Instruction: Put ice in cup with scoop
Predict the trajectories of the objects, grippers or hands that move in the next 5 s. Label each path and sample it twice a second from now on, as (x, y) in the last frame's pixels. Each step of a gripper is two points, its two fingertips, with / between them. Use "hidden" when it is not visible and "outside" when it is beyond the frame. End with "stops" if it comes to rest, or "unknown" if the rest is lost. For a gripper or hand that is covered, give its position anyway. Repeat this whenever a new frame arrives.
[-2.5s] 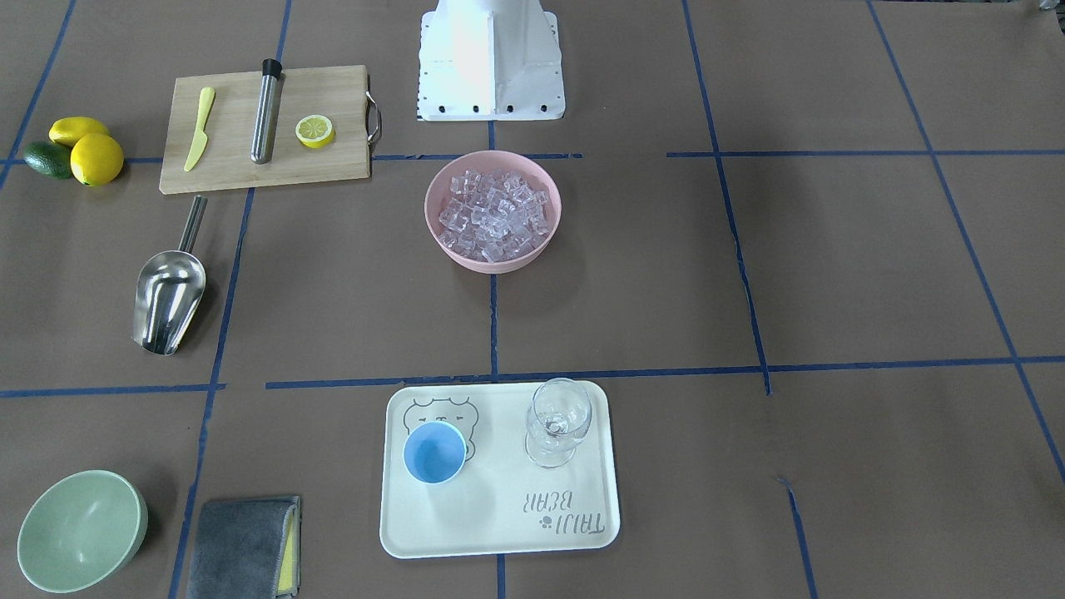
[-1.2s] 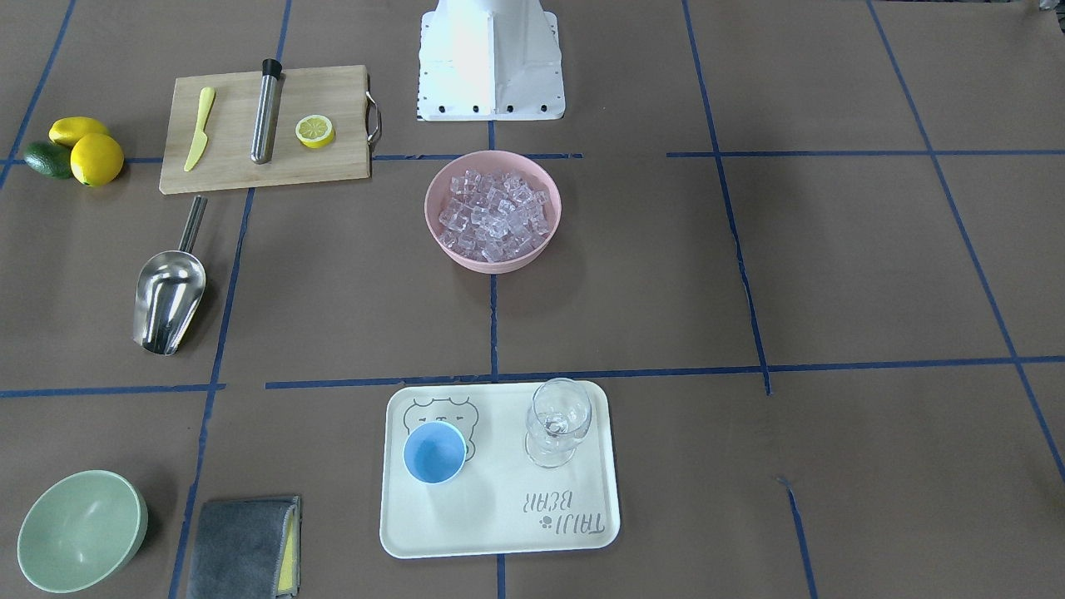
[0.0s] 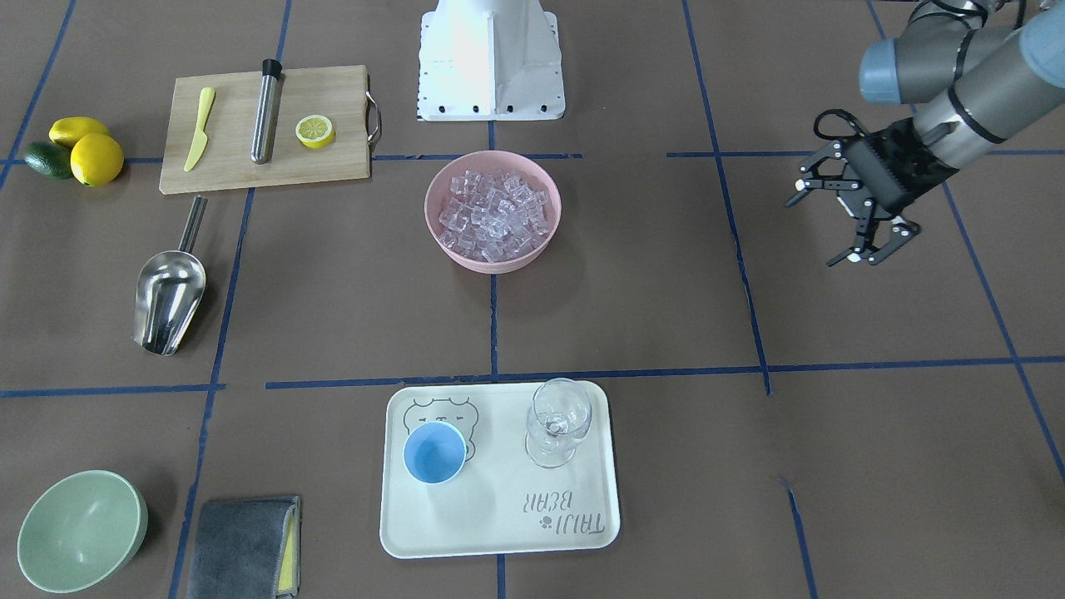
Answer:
metal ice scoop: (171, 289) (171, 289) (171, 289) (171, 289) (171, 289) (171, 289) (171, 289) (171, 289) (171, 289) (176, 289) (188, 270)
robot's left gripper: (821, 261)/(782, 207) (694, 252)/(673, 197) (617, 254)/(605, 202) (594, 251)/(586, 201) (576, 253)/(568, 206) (574, 251)/(567, 205) (572, 248)/(567, 202) stops
robot's right gripper: outside outside outside (2, 213)/outside (75, 191)/(13, 208) (154, 193)/(91, 201) (211, 207)/(152, 206) (223, 219)/(166, 215) (225, 230)/(173, 227) (212, 236)/(187, 235) (212, 222)/(199, 222)

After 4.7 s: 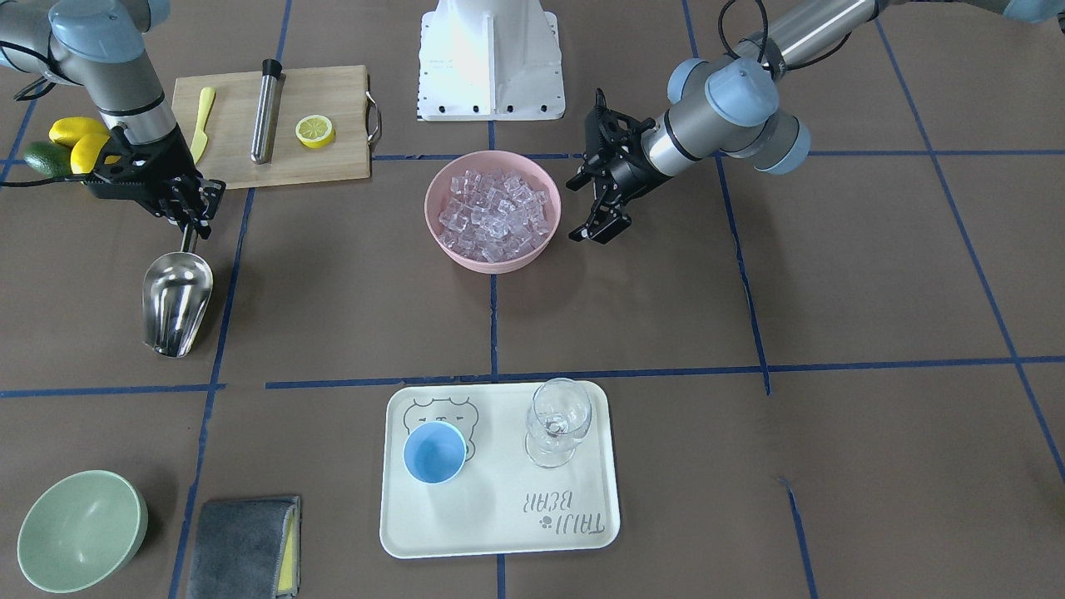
metal ice scoop: (178, 289) (193, 261) (252, 230) (315, 199) (361, 177) (383, 168) (405, 159) (418, 153) stops
robot's right gripper: (206, 237)/(193, 236) (216, 207)/(202, 208) (247, 162)/(234, 166) (288, 141)/(276, 149) (354, 131)/(343, 139) (373, 113)/(363, 122) (352, 110)/(344, 120) (356, 103)/(349, 114) (367, 101)/(361, 112) (370, 106)/(363, 117) (373, 111)/(367, 121)

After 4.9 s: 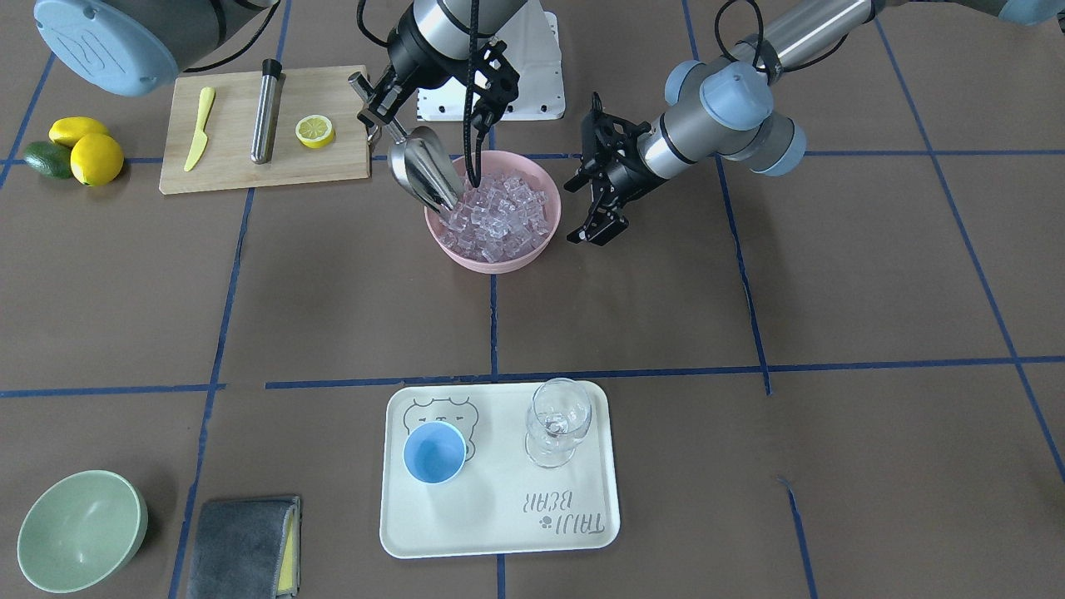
metal ice scoop: (419, 160) (428, 161) (433, 170) (437, 179) (441, 189) (450, 198) (457, 202) (462, 206) (468, 207) (475, 202) (476, 197)
robot's right gripper: (372, 111)/(365, 121) (385, 112)/(379, 123) (398, 127)/(393, 138) (395, 146)/(390, 157) (382, 162)/(378, 173) (390, 175)/(386, 186) (394, 186)/(390, 197) (395, 191)/(391, 202) (403, 199)/(400, 210) (407, 195)/(404, 206) (405, 185)/(402, 197)

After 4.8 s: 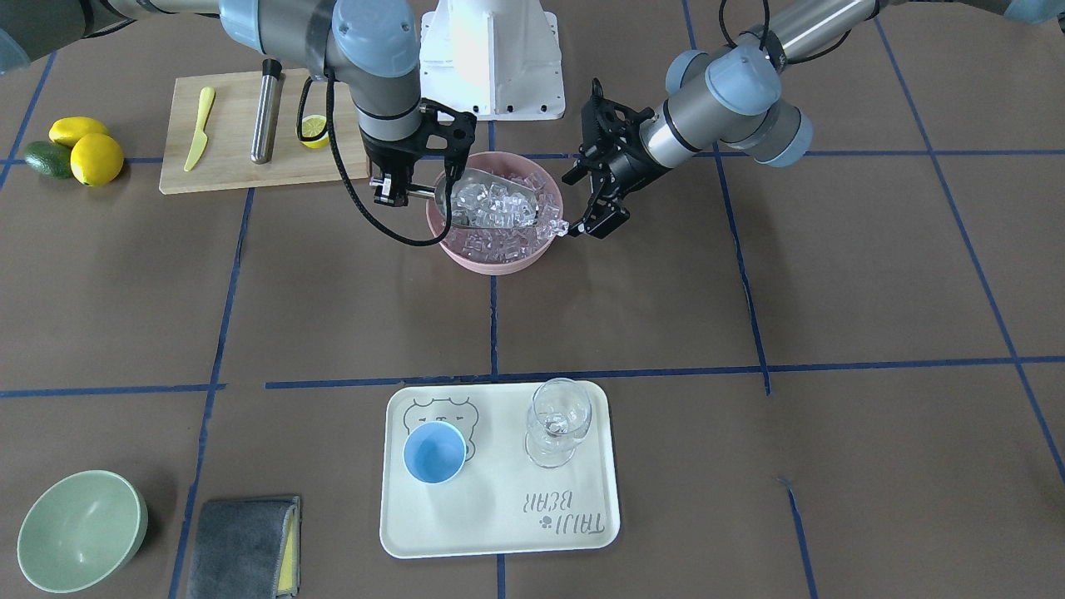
metal ice scoop: (479, 200) (471, 192) (462, 185) (450, 184) (429, 199) (407, 215) (393, 247) (381, 285) (374, 318) (379, 342) (384, 360)
robot's left gripper: (568, 237)/(563, 189) (572, 238)/(567, 190) (570, 236)/(565, 188) (560, 229)/(556, 181) (559, 220)/(556, 170) (591, 232)/(585, 180) (633, 250)/(623, 196) (717, 287)/(699, 231) (791, 303)/(778, 249) (887, 324)/(850, 269) (975, 327)/(918, 279)
robot's right gripper: (405, 191)/(402, 203) (401, 175)/(397, 187) (390, 170)/(385, 182) (382, 171)/(377, 183) (373, 174)/(366, 186) (362, 176)/(351, 185) (326, 201)/(312, 209) (330, 229)/(315, 236) (348, 256)/(334, 263) (351, 277)/(337, 284) (359, 291)/(344, 298)

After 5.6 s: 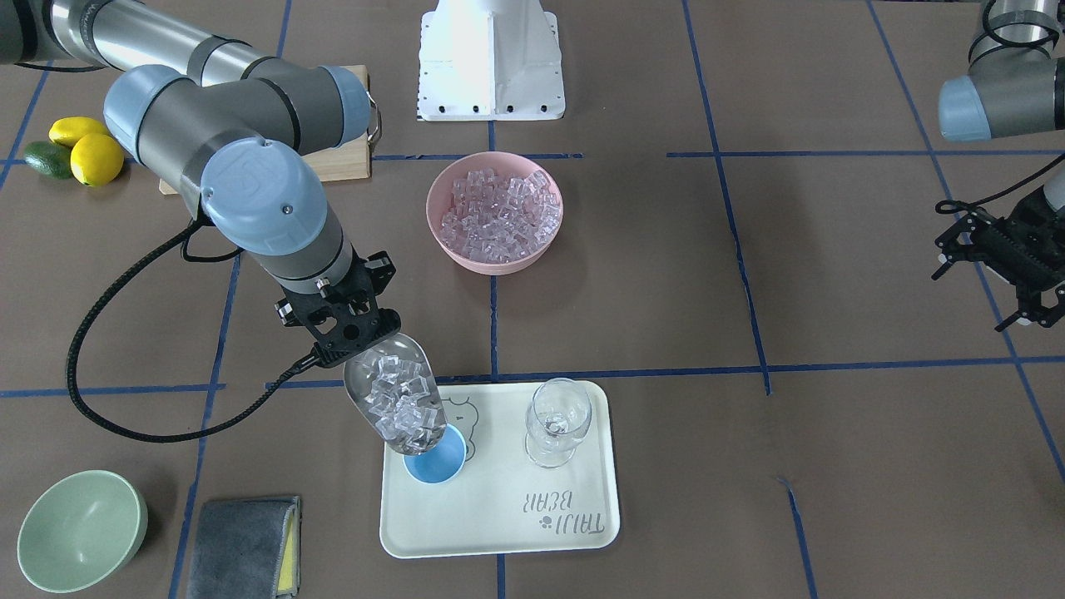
metal ice scoop: (389, 383) (391, 384) (393, 386) (393, 385) (394, 385) (395, 386) (396, 388) (369, 382) (306, 363) (242, 345) (196, 328)
robot's left gripper: (1001, 321)/(941, 275) (1005, 316)/(944, 273) (1013, 311)/(951, 269) (1015, 308)/(953, 266) (1015, 307)/(954, 265) (1015, 304)/(955, 263) (1016, 303)/(955, 262) (1017, 303)/(956, 262) (1040, 302)/(975, 263) outside/(1038, 267) outside/(1063, 257)
robot's right gripper: (362, 306)/(348, 313) (356, 300)/(342, 308) (353, 299)/(338, 307) (355, 298)/(339, 307) (346, 289)/(330, 298) (345, 285)/(329, 293) (340, 286)/(324, 294) (339, 285)/(323, 294) (322, 277)/(306, 286) (237, 258)/(219, 266) (173, 244)/(155, 249)

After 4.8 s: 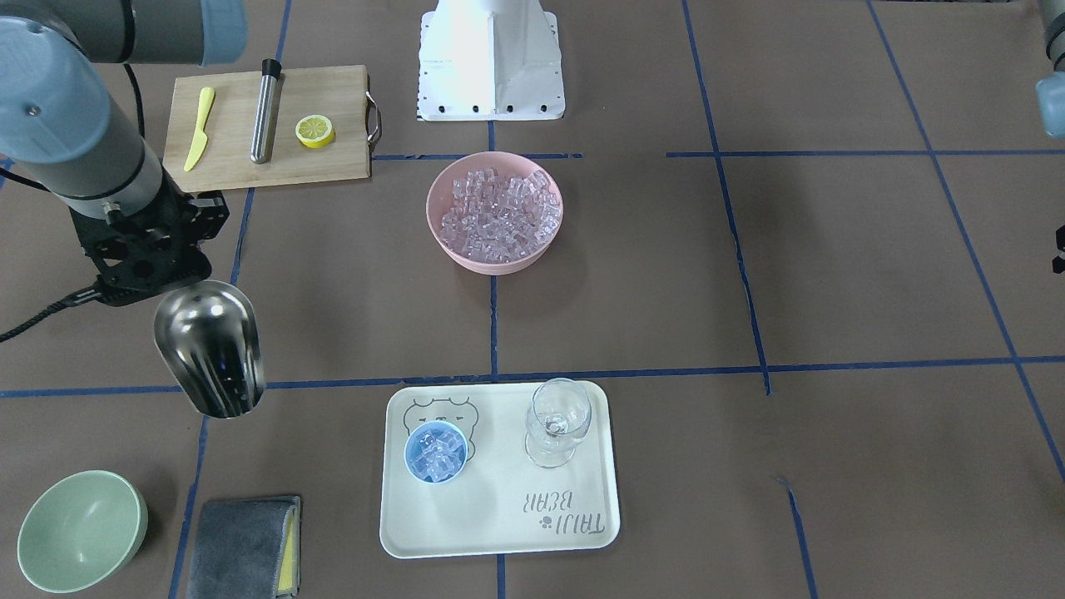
metal ice scoop: (205, 334) (184, 318) (164, 301) (160, 292) (169, 290) stops
robot's left gripper: outside/(1055, 262) outside/(1061, 251) outside/(1056, 244) outside/(1056, 242) outside/(1056, 242) outside/(1056, 242) outside/(1057, 243) outside/(1057, 242) outside/(1057, 241) outside outside
robot's right gripper: (198, 251)/(180, 257) (165, 242)/(148, 244) (177, 237)/(162, 237) (196, 228)/(182, 228) (198, 229)/(184, 229) (200, 231)/(186, 230) (201, 230)/(187, 230) (211, 230)/(183, 229) (227, 217)/(167, 218) (141, 217)/(75, 213) outside

